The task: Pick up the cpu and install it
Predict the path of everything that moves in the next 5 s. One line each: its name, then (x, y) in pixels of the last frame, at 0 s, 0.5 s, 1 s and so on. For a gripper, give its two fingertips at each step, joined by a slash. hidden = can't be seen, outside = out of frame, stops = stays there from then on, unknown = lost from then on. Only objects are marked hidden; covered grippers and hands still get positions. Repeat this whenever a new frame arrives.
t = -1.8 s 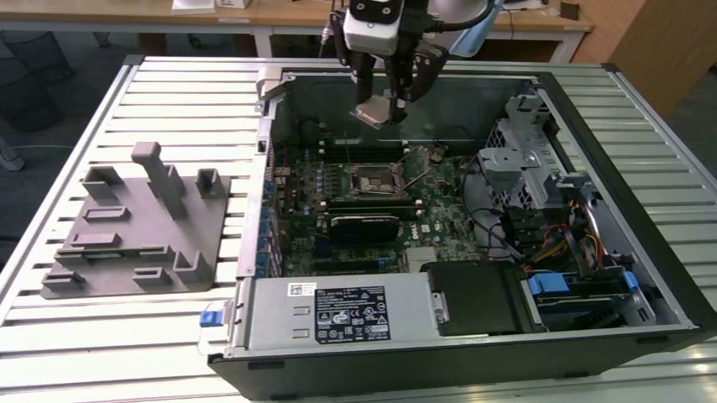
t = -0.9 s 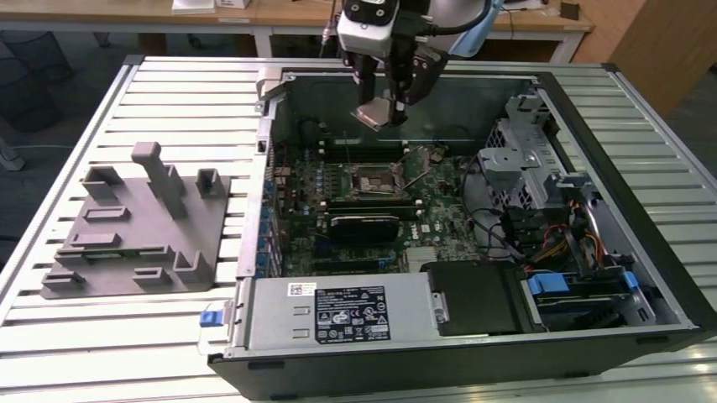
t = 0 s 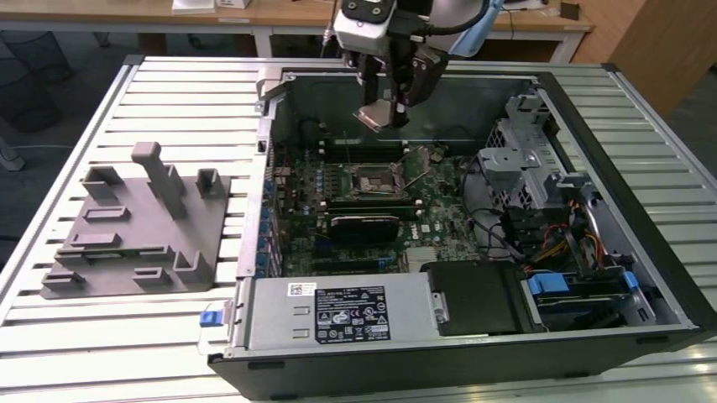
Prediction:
gripper: (394, 134)/(370, 116) (392, 136)/(371, 117) (390, 138)/(371, 118) (389, 139)/(372, 119) (387, 140)/(372, 119) (385, 141)/(373, 119) stops

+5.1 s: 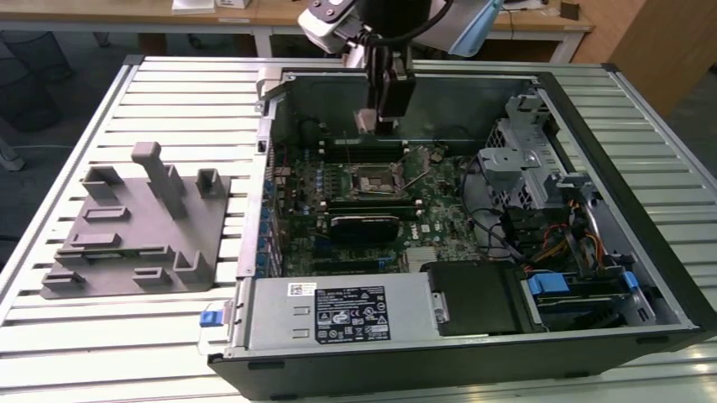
square silver CPU: (373, 120) (375, 123) (377, 127) (378, 131) (378, 134) (379, 137) (380, 140) (381, 143) (382, 146) stops
gripper: (381, 143)/(375, 121) (385, 145)/(378, 123) (386, 149)/(380, 127) (386, 153)/(380, 131) (385, 156)/(381, 135) (386, 159)/(381, 138) (386, 161)/(381, 140) (387, 163)/(383, 142) (389, 166)/(385, 145) (389, 170)/(385, 149) (390, 172)/(385, 151)

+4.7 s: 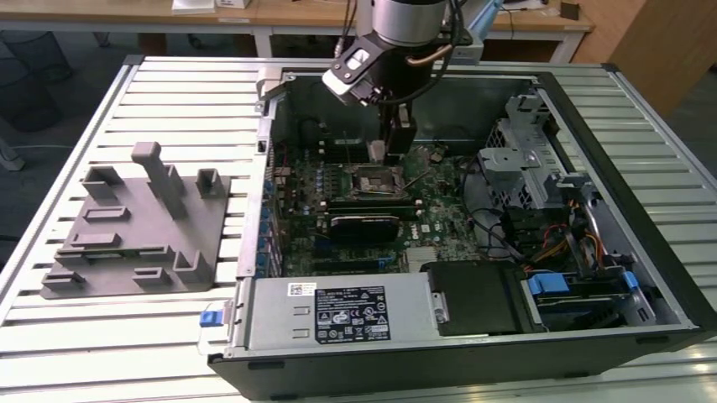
square silver CPU: (383, 150) (383, 152) (383, 154) (383, 156) (383, 158) (382, 161) (382, 164) (381, 167) (381, 169) stops
gripper: (389, 171)/(385, 150) (389, 172)/(385, 152) (389, 175)/(385, 154) (389, 176)/(385, 155) (389, 178)/(385, 157) (388, 181)/(384, 161) (386, 184)/(382, 164) (385, 187)/(381, 166) (384, 189)/(381, 168) stops

